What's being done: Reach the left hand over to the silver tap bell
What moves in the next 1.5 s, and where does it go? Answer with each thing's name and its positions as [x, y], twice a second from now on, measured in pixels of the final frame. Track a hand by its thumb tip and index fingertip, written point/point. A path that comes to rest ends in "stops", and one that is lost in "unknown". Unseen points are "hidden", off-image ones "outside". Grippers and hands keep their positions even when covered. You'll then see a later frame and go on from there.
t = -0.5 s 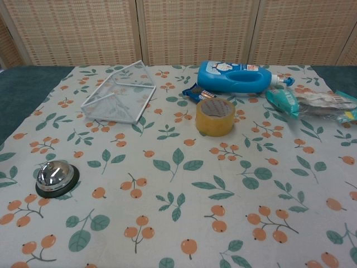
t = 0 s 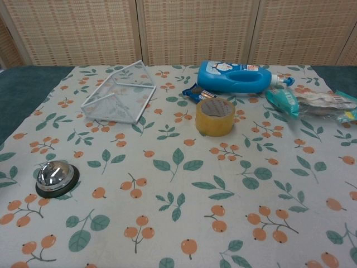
left robot hand: outside [7, 171]/[52, 120] [37, 198]/[81, 145] [45, 209]/[87, 159]

